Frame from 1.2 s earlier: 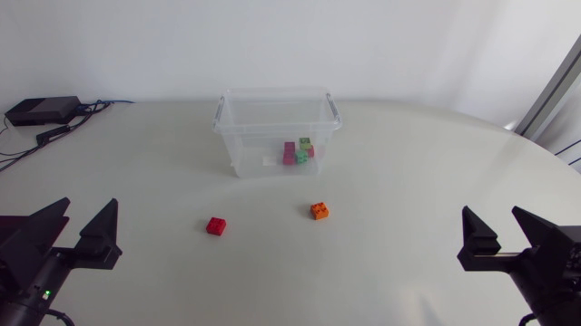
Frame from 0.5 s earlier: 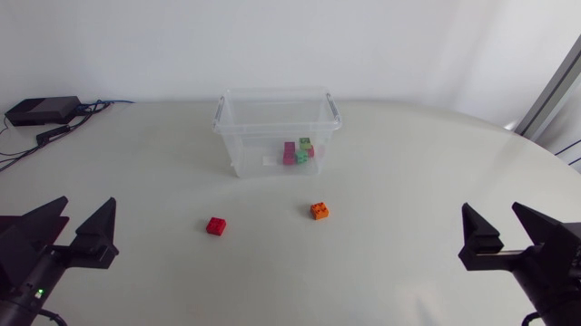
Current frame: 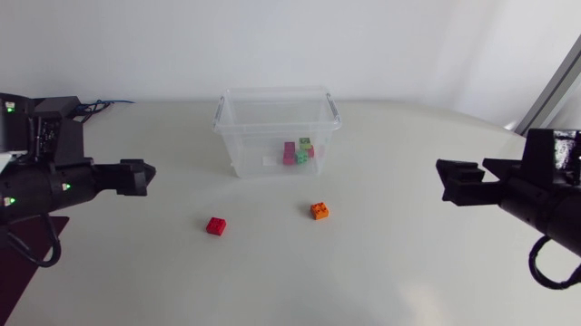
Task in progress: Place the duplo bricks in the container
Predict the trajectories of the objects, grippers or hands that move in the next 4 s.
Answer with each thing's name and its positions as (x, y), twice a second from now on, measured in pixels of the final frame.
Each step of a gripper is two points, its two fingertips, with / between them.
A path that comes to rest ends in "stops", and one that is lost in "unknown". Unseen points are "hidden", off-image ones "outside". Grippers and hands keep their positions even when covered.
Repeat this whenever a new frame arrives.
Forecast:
red duplo brick: (216, 226) (216, 226) (215, 223) (213, 145) (227, 134) (246, 145) (257, 151) stops
orange duplo brick: (319, 211) (319, 211) (319, 211) (318, 215) (310, 198) (299, 177) (291, 165) stops
robot's left gripper: (115, 176)/(159, 176) (181, 201)/(216, 208) (205, 226)/(224, 232) (211, 160)/(222, 164) (227, 91)/(250, 95) (159, 16)/(208, 19) (70, 48)/(129, 55) (6, 119)/(70, 124) (34, 163)/(95, 168)
robot's right gripper: (431, 168)/(480, 167) (358, 196)/(395, 191) (315, 211)/(347, 201) (307, 217)/(322, 210) (321, 159)/(334, 154) (317, 52)/(332, 50) (301, 60)/(344, 54) (421, 101)/(478, 93) (461, 162)/(521, 155)

